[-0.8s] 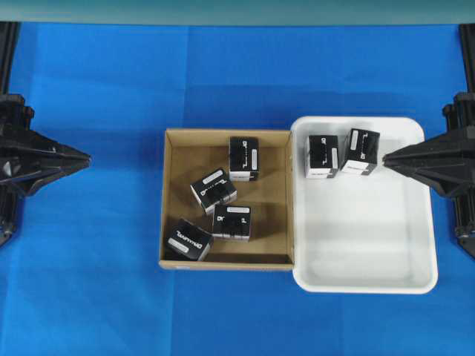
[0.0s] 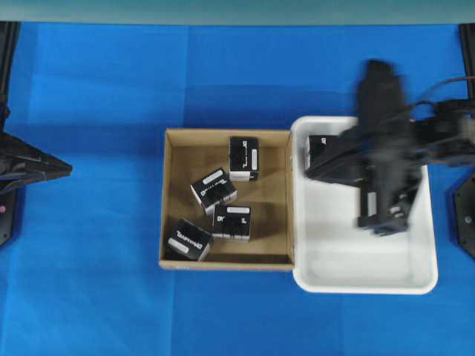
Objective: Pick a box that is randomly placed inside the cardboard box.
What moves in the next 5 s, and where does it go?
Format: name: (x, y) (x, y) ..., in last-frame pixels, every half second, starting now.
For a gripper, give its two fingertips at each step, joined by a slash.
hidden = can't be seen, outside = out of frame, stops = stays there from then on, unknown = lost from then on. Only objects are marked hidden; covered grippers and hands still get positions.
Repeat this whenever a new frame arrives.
small black box with white label: (189, 240) (189, 240) (189, 240) (189, 240) (189, 240) (189, 240) (189, 240) hidden hidden (202, 162) (232, 168)
robot's left gripper: (54, 158)/(54, 159) (54, 160)/(54, 160) (50, 168)/(50, 168) (47, 170)/(47, 170) stops
robot's right gripper: (309, 179)/(309, 179) (223, 193)/(223, 193) (200, 209)/(199, 207) (210, 233)/(188, 212) (207, 255)/(168, 219) (211, 246)/(172, 212) (211, 249)/(173, 216) (207, 253)/(170, 221) (205, 250)/(175, 224) (200, 215)/(177, 176) (265, 170)/(251, 123)

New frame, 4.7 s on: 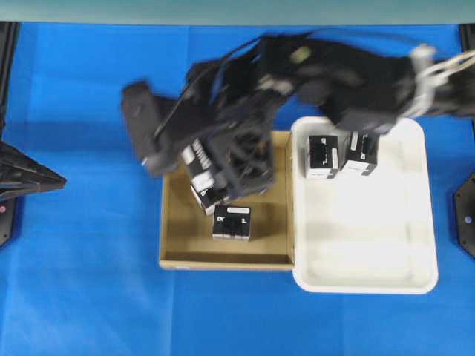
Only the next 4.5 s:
small black box with white label: (202, 162) (250, 171) (298, 179) (327, 186) (325, 191) (324, 197) stops
robot's right gripper: (214, 180)/(197, 135) (297, 173)/(286, 125) (333, 197)/(327, 154) (331, 209)/(328, 173) (325, 213)/(324, 178) (320, 217)/(319, 170) (316, 207)/(318, 158) (329, 190)/(330, 134) (375, 185)/(374, 122) (422, 178)/(418, 111)

